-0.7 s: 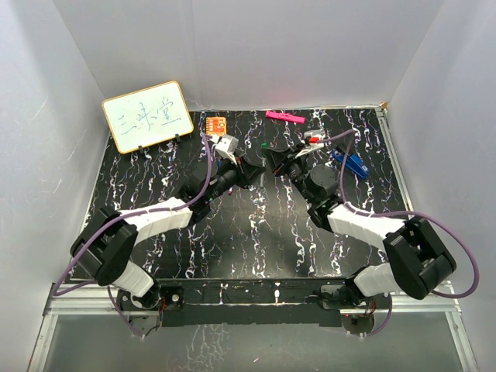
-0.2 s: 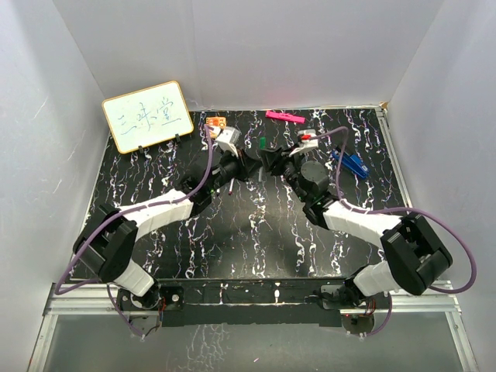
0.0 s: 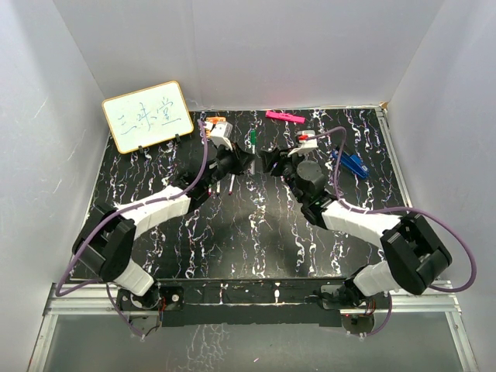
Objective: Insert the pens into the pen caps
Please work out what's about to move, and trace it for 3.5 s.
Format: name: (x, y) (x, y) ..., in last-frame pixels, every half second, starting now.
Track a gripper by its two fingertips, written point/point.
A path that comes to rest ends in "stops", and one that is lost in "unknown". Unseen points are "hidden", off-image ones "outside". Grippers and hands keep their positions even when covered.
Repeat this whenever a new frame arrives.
white pen with green cap: (253, 152) (251, 164) (249, 175) (248, 177) stops
robot's left gripper: (254, 155)/(256, 155) (253, 172)/(254, 172) (249, 176)/(250, 176) (240, 179)/(246, 179) (239, 170)/(252, 170) (181, 150)/(207, 143) (139, 165)/(164, 151) (134, 168)/(158, 153)
robot's right gripper: (261, 150)/(273, 149) (284, 133)/(298, 134) (285, 138)/(300, 140) (283, 142)/(298, 143) (284, 142)/(300, 144) (326, 131)/(347, 142) (350, 128)/(369, 146) (348, 129)/(368, 147)

